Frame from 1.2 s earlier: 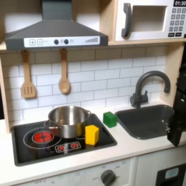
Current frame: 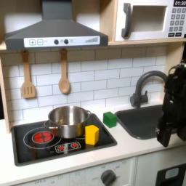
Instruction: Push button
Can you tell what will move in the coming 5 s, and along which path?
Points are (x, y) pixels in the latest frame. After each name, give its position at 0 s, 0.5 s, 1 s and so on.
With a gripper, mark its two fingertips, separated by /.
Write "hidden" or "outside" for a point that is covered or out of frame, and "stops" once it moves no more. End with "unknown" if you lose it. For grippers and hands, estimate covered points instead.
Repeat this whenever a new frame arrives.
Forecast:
gripper: (163, 143)/(178, 138) (148, 140)/(162, 135) (132, 130)/(137, 128) (118, 115)/(118, 115) (104, 99)/(104, 99) (94, 79)/(94, 79) (85, 69)/(85, 69) (76, 63)/(76, 63) (71, 56)/(71, 56) (68, 49)/(68, 49) (66, 46)/(66, 46)

